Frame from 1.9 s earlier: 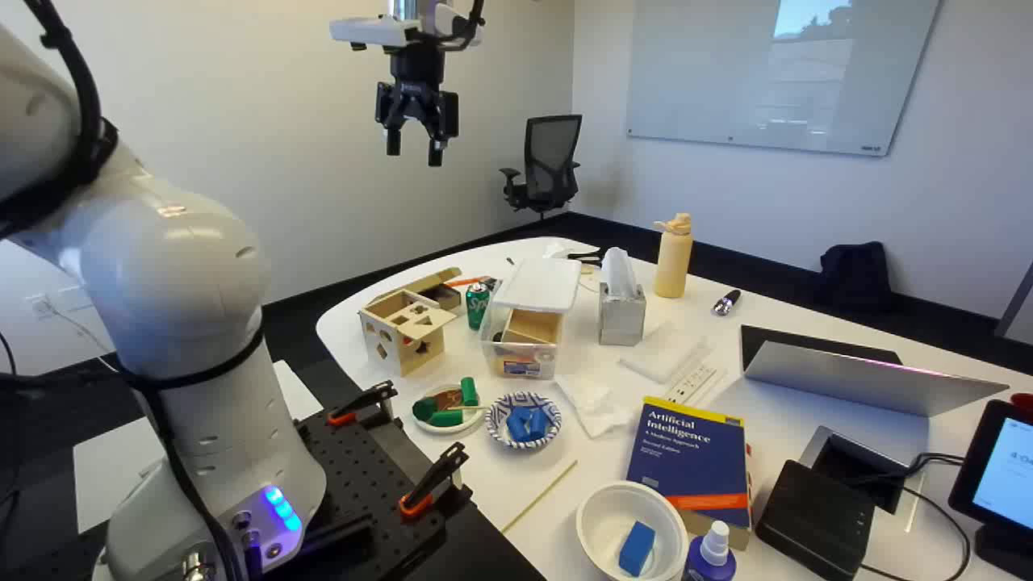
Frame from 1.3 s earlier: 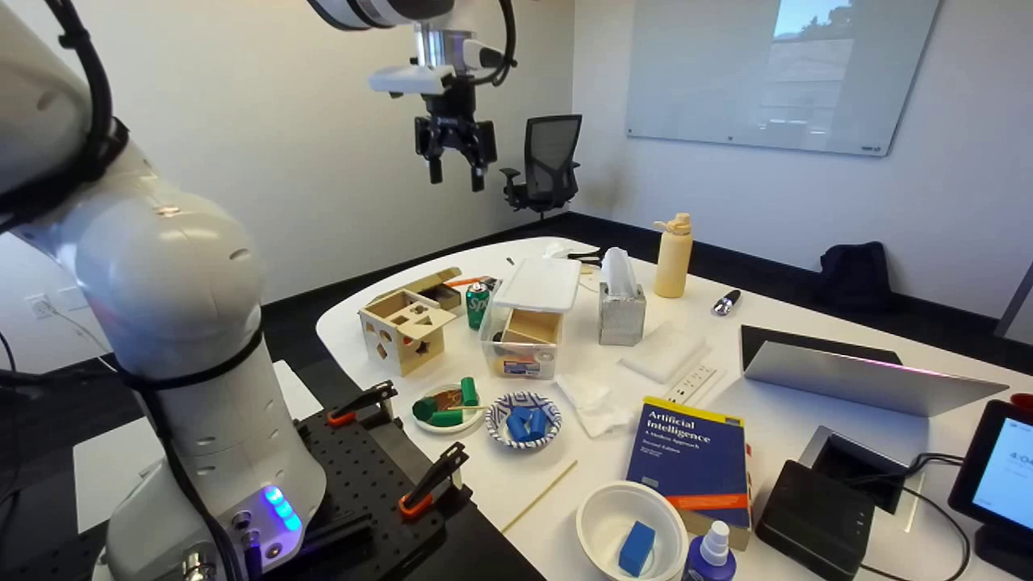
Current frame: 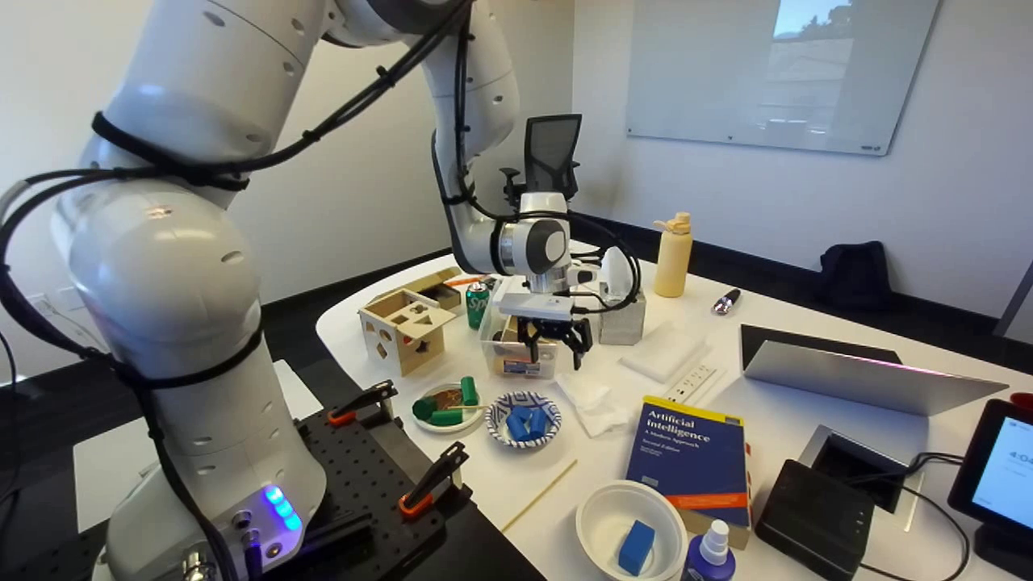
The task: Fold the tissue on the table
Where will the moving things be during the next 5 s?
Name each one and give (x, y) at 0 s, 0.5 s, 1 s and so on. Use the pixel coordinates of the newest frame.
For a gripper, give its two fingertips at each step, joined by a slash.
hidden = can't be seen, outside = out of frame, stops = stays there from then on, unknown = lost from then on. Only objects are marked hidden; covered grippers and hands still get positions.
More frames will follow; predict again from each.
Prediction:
gripper: (576, 367)/(537, 361) (578, 376)/(540, 373) (590, 389)/(554, 385) (586, 391)/(560, 387) (570, 391)/(565, 388) (572, 404)/(572, 404) (589, 398)/(589, 398) (593, 384)/(592, 384) (589, 379)/(588, 379) (602, 367)/(602, 366) (617, 375)/(617, 374)

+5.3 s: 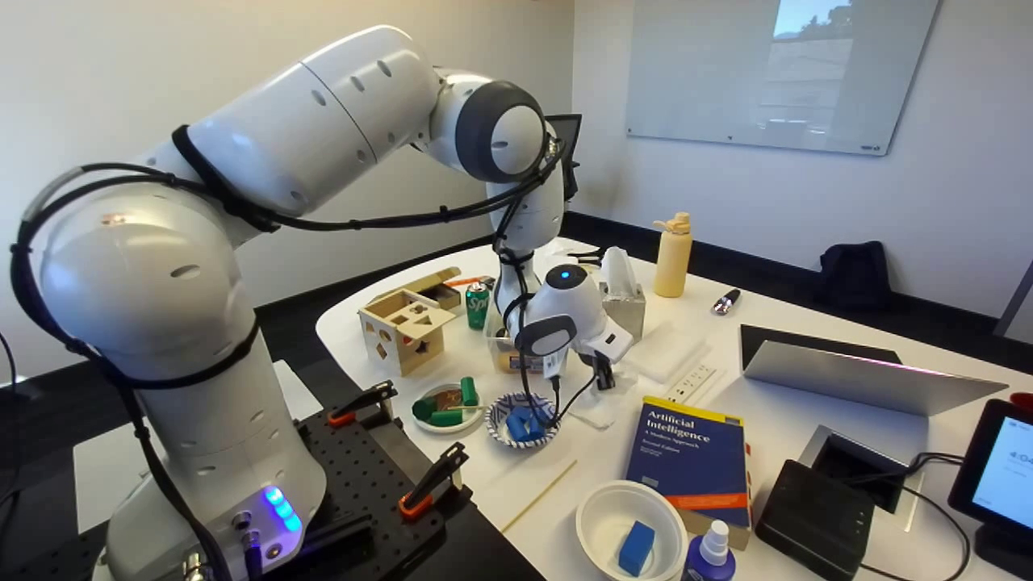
gripper: (611, 385)/(611, 384) (596, 384)/(596, 384) (596, 385)/(596, 384) (596, 385)/(596, 384) (606, 383)/(606, 382) (603, 384)/(603, 383) (595, 396)/(597, 390) (593, 389)/(598, 366) (599, 401)/(606, 369) (610, 401)/(614, 370) (613, 393)/(613, 365)

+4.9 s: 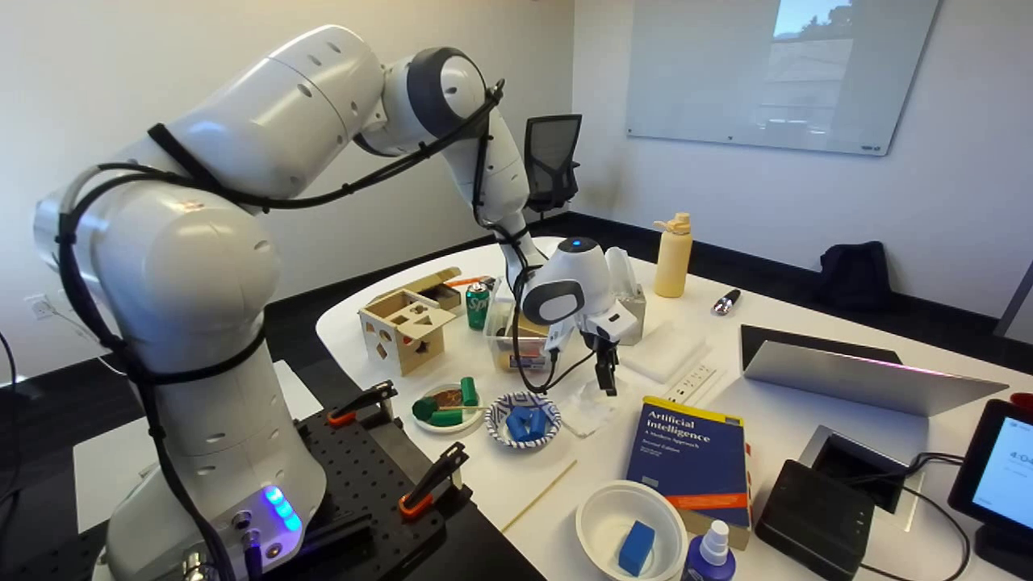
white tissue: (589, 405) (589, 405) (589, 405) (594, 404) (603, 402) (609, 400) (606, 394) (602, 388) (597, 386) (593, 384) (587, 386)
gripper: (614, 393)/(615, 365) (613, 393)/(613, 367) (618, 395)/(618, 370) (620, 393)/(621, 380) (620, 386)/(620, 385) (621, 379)/(621, 379) (618, 373)/(619, 373) (624, 344)/(624, 343) (627, 332)/(627, 332) (612, 355)/(612, 355) (610, 352)/(610, 352)

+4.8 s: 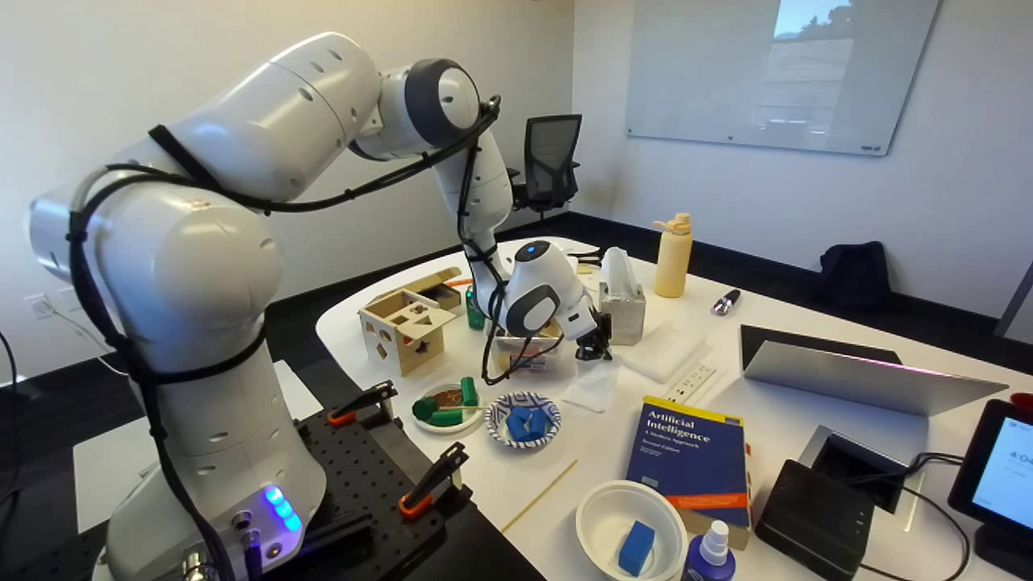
white tissue: (591, 384) (582, 388) (567, 389) (546, 392) (537, 394) (545, 395) (575, 389) (593, 391) (604, 396) (612, 399) (613, 401)
gripper: (609, 357)/(609, 356) (603, 358)/(604, 357) (581, 368)/(581, 367) (542, 383)/(542, 383) (524, 394)/(525, 394) (535, 388)/(535, 387) (577, 372)/(578, 371) (607, 371)/(607, 370) (628, 402)/(628, 401) (631, 416)/(632, 414) (621, 414)/(633, 393)

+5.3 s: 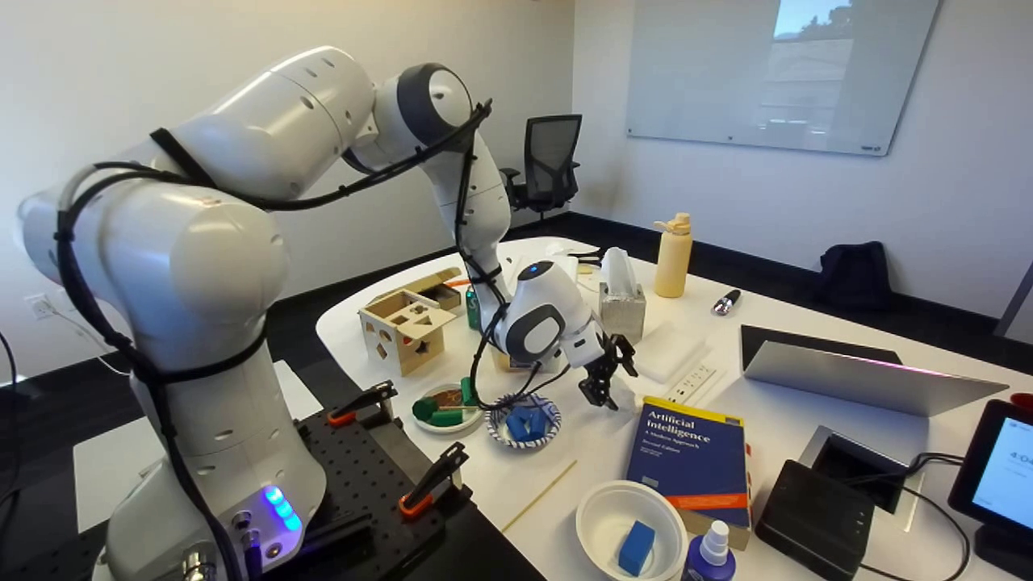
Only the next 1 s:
gripper: (616, 406)/(633, 376) (620, 388)/(638, 354) (609, 383)/(624, 348)

